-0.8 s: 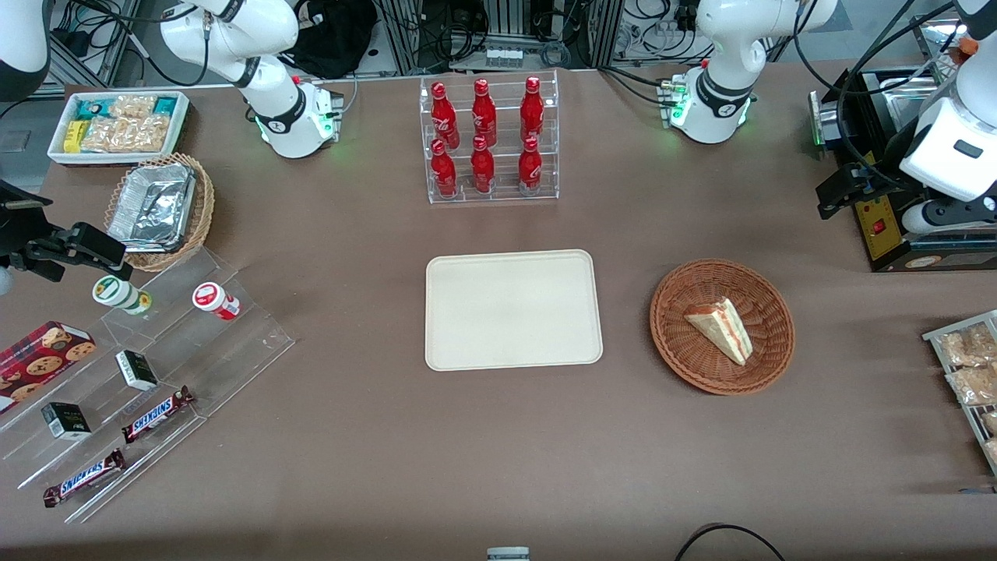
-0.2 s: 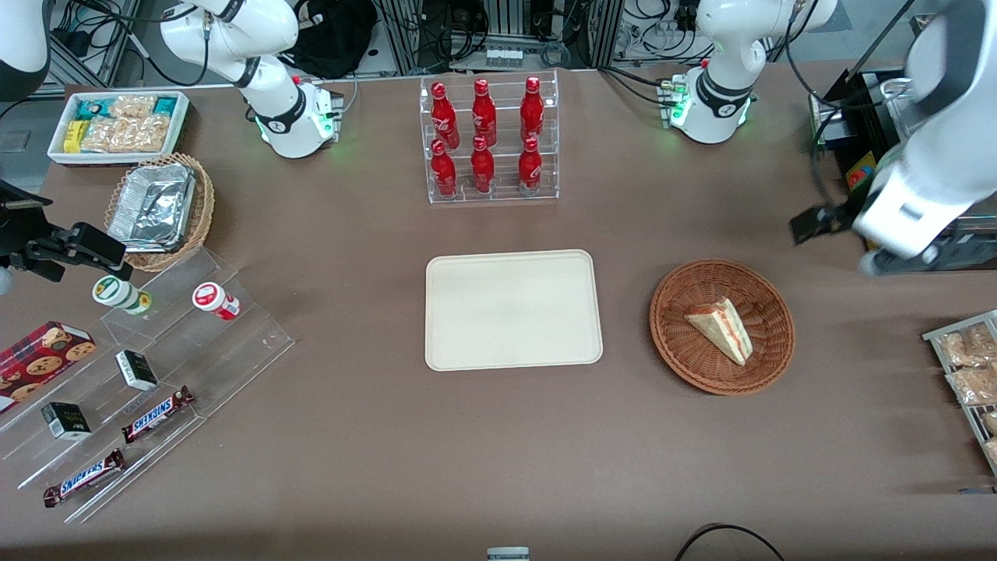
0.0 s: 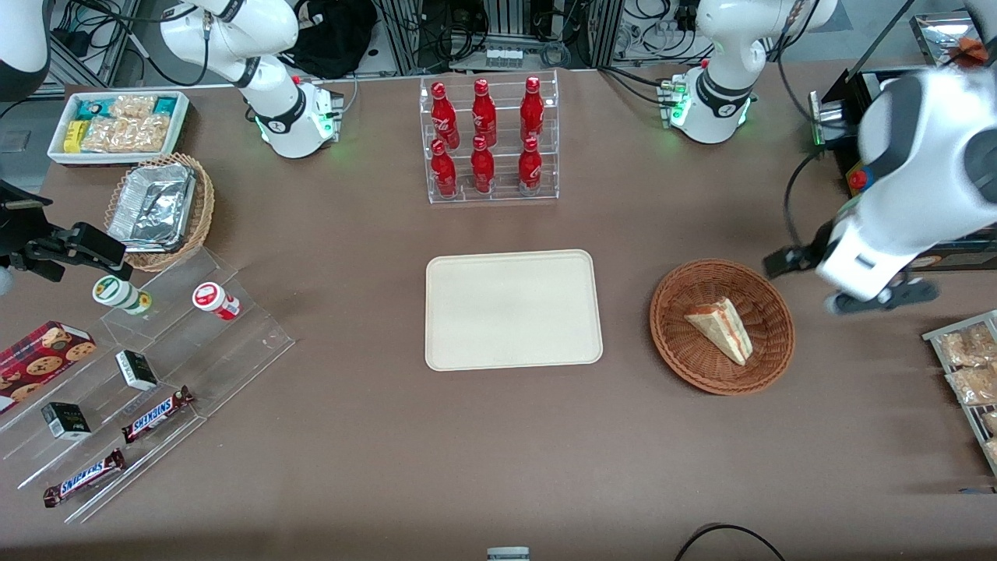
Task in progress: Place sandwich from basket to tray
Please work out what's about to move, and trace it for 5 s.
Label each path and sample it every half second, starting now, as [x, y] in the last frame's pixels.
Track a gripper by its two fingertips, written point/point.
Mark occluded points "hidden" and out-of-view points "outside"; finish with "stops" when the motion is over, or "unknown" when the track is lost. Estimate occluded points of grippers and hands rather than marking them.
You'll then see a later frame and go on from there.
triangular sandwich: [721, 329] [721, 329] [721, 329] [727, 335] [699, 319] [587, 301] [544, 301] [517, 301] stops
gripper: [773, 271]/[829, 261] [729, 329]/[763, 305] [708, 330]/[737, 307] [718, 330]/[728, 322] [689, 305]/[697, 301] [578, 275]/[586, 273] [518, 285]/[525, 285] [513, 287]/[521, 287] [497, 288]/[533, 289] [551, 275]/[601, 262] [682, 262]/[737, 237]

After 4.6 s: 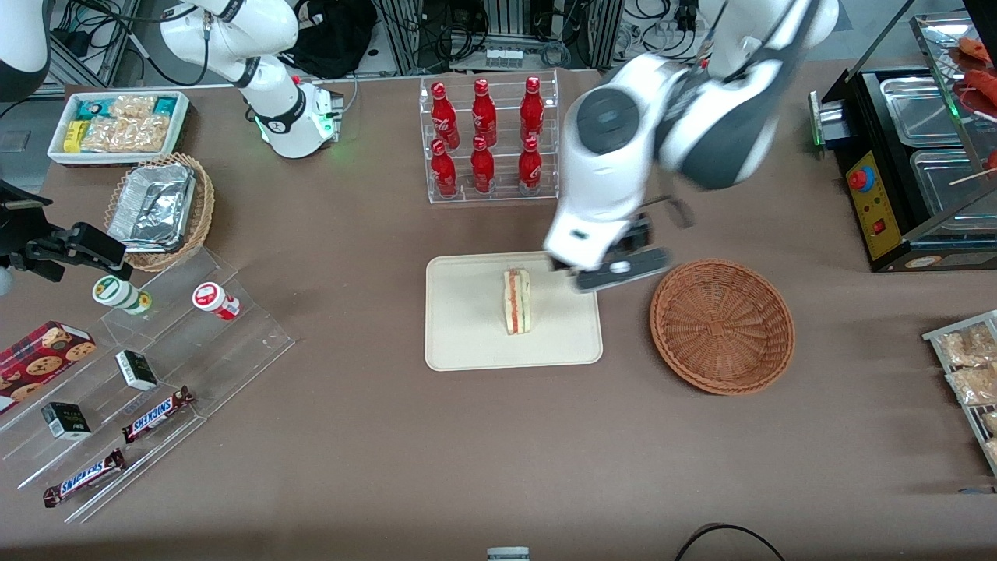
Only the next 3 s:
gripper: [573, 272]/[625, 256] [703, 257]/[759, 234] [805, 215]/[871, 203] [829, 203]/[897, 199] [808, 219]/[878, 217] [819, 220]/[887, 217] [821, 219]/[890, 216]

